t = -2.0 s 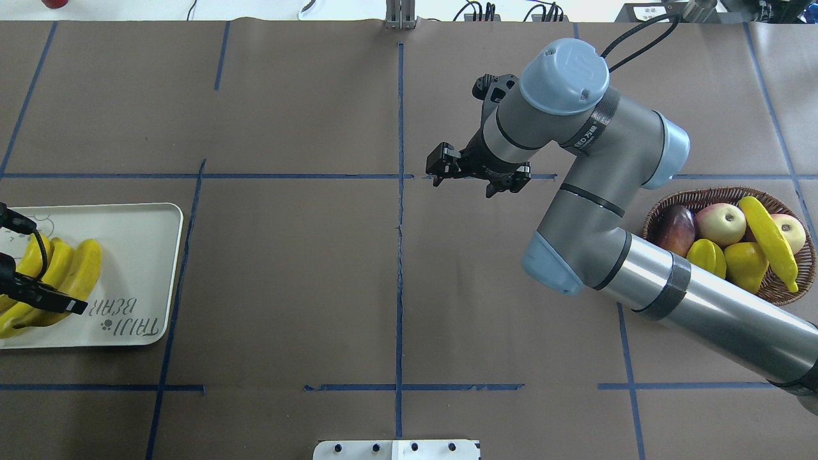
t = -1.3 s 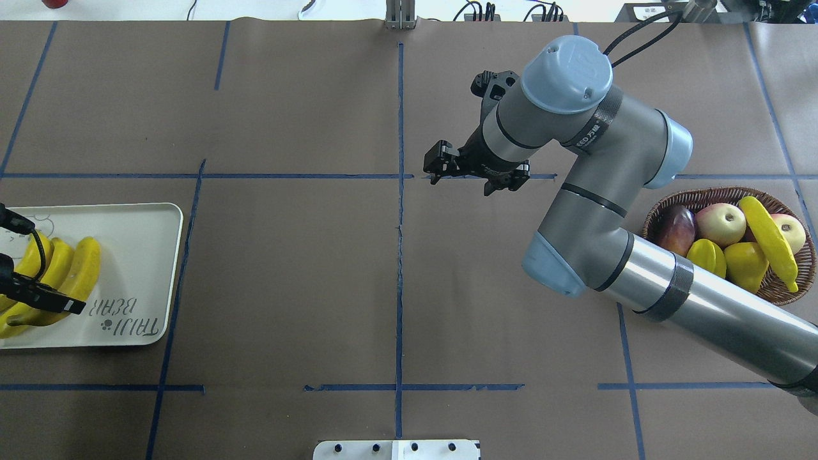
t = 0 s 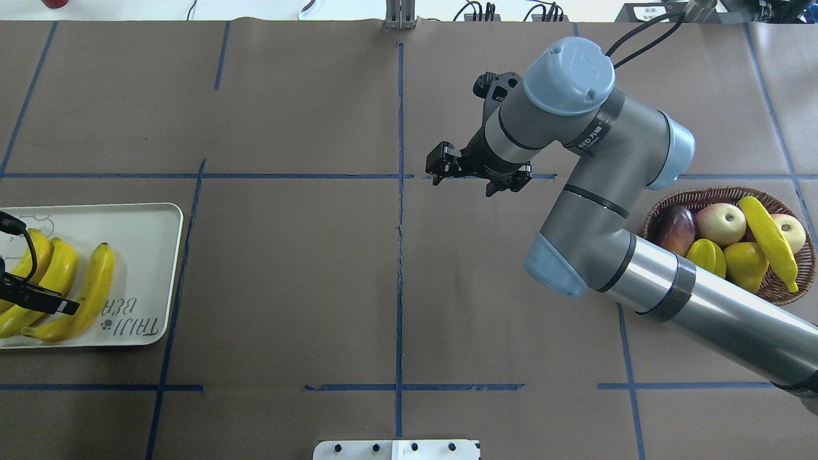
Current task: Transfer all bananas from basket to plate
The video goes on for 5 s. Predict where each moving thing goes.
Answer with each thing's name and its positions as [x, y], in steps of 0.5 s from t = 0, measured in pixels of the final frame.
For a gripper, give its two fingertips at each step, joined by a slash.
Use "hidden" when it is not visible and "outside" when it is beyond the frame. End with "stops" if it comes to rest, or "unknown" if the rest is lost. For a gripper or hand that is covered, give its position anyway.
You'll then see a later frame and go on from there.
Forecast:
robot's left gripper: [58, 297]/[75, 307] [47, 271]/[74, 285] [44, 250]/[79, 263] [26, 200]/[74, 214] [51, 176]/[106, 180] [68, 178]/[121, 182] [72, 180]/[125, 185] [73, 179]/[126, 184] [74, 180]/[126, 186] [85, 181]/[136, 187] [89, 178]/[140, 183]
robot's right gripper: [437, 181]/[485, 191] [439, 176]/[488, 186] [482, 158]/[534, 162] [545, 162]/[597, 155] [609, 160]/[660, 150] [673, 167]/[721, 153] [681, 165]/[728, 152] [675, 161]/[723, 149] [693, 171]/[738, 155] [702, 173]/[747, 157] [729, 185]/[776, 168]

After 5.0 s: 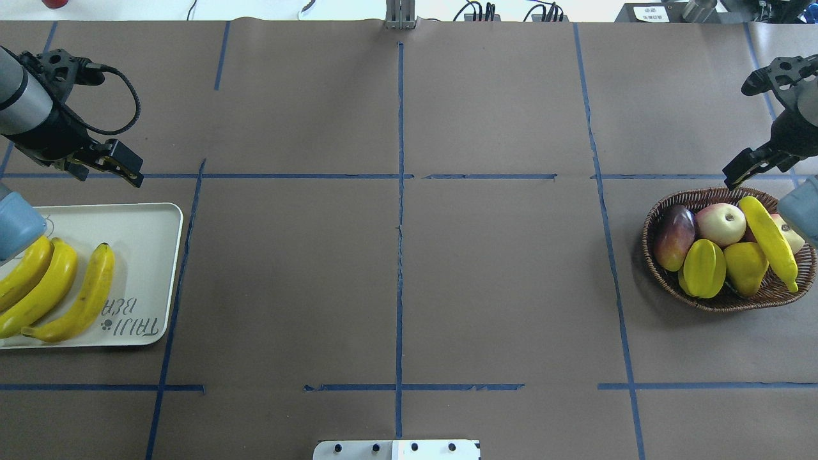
bright yellow banana: [771, 240] [771, 240] [771, 240] [771, 240] [770, 239] [768, 232] [762, 213] [722, 194] [646, 182] [584, 187] [526, 192]
robot's left gripper: [89, 178]/[139, 184] [89, 177]/[140, 183] [89, 177]/[139, 183] [88, 178]/[138, 184] [88, 178]/[138, 184] [87, 178]/[138, 184] [87, 178]/[138, 184] [87, 178]/[138, 184] [89, 177]/[139, 183] [99, 175]/[149, 180] [145, 175]/[190, 182]
robot's right gripper: [727, 183]/[775, 166] [731, 205]/[778, 186] [739, 222]/[781, 203] [745, 235]/[783, 216] [753, 236]/[776, 224] [754, 235]/[773, 224] [752, 223]/[773, 211] [717, 187]/[741, 179] [639, 169]/[661, 168] [577, 172]/[597, 178] [502, 170]/[518, 179]

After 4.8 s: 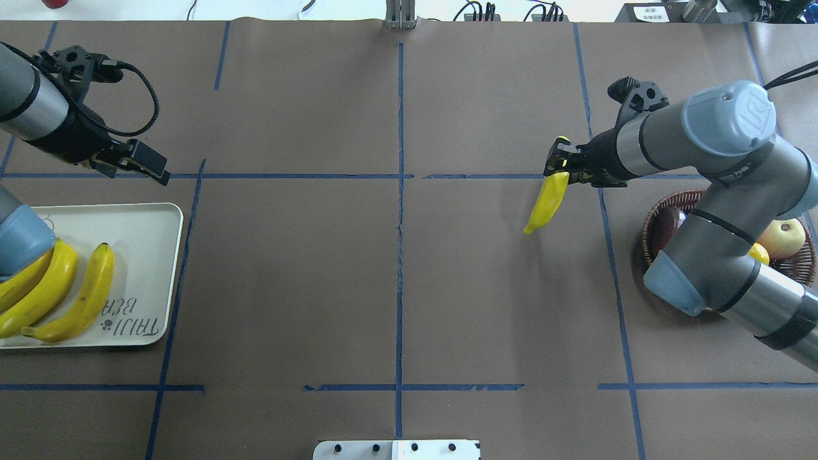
bright yellow banana: [550, 190] [485, 196] [423, 212] [380, 221] [365, 220] [347, 227] [335, 233] [332, 233] [328, 234] [325, 235] [318, 243]
robot's left gripper: [127, 175]/[174, 182] [174, 173]/[216, 178] [211, 180]/[247, 188] [242, 202]/[273, 209] [265, 215]/[294, 218] [286, 226]/[315, 229] [293, 231]/[322, 235] [299, 247]/[327, 253] [306, 258]/[332, 266] [315, 261]/[334, 266] [318, 262]/[333, 266]
robot's right gripper: [529, 170]/[547, 178] [454, 179]/[471, 188] [407, 194]/[424, 205] [385, 197]/[400, 211] [369, 193]/[384, 209] [349, 207]/[364, 222] [342, 210]/[357, 225] [338, 210]/[354, 225] [331, 210]/[346, 225] stops

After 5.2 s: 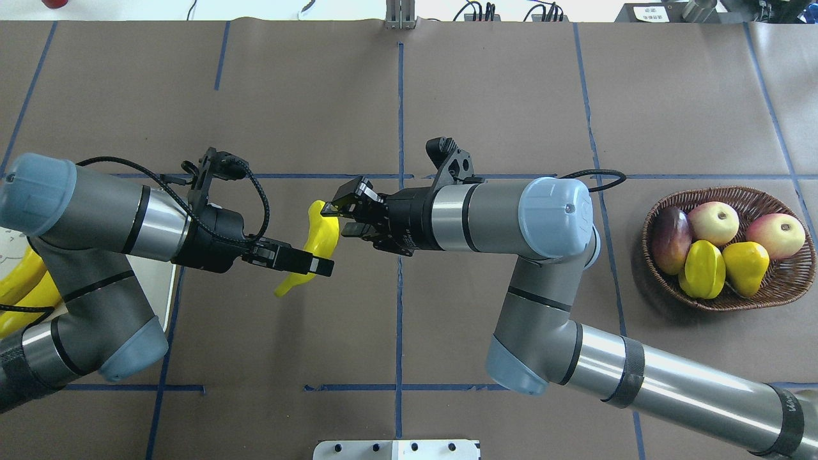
bright yellow banana: [313, 249] [315, 248] [310, 246] [279, 236] [226, 219] [172, 217] [134, 237] [104, 257] [109, 273] stops
robot's left gripper: [319, 263]/[332, 267] [319, 266]/[330, 270] [314, 266]/[325, 270] [280, 254]/[292, 256] [244, 233]/[257, 234] [173, 228]/[187, 232] [136, 245]/[149, 251] [98, 275]/[110, 284] [101, 297]/[110, 308] [79, 295]/[88, 309] [95, 295]/[106, 307]
robot's right gripper: [326, 212]/[342, 227] [322, 197]/[357, 232] [333, 199]/[371, 231] [363, 205]/[407, 225] [399, 201]/[448, 214] [450, 195]/[502, 200] [481, 193]/[533, 193] [487, 193]/[540, 192] stops

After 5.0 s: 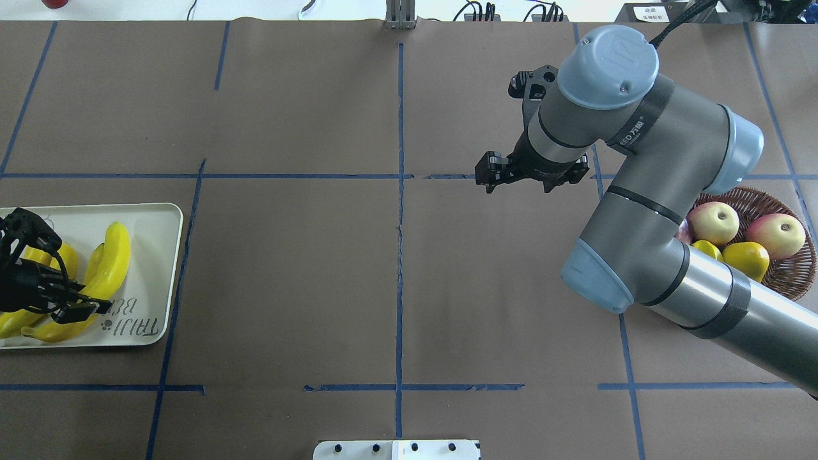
bright yellow banana: [105, 271] [119, 272] [128, 285] [131, 291] stops
robot's left gripper: [93, 295]/[103, 307] [106, 297]/[115, 311] [108, 314]/[115, 329] [113, 306]/[126, 332] [89, 283]/[113, 313] [26, 247]/[65, 268] outside outside outside outside outside
robot's right gripper: [490, 188]/[543, 188] [491, 188]/[543, 188] [491, 189]/[543, 188] [490, 189]/[543, 188] [494, 183]/[547, 183] [557, 161]/[609, 158] [697, 165]/[743, 148] outside outside stops

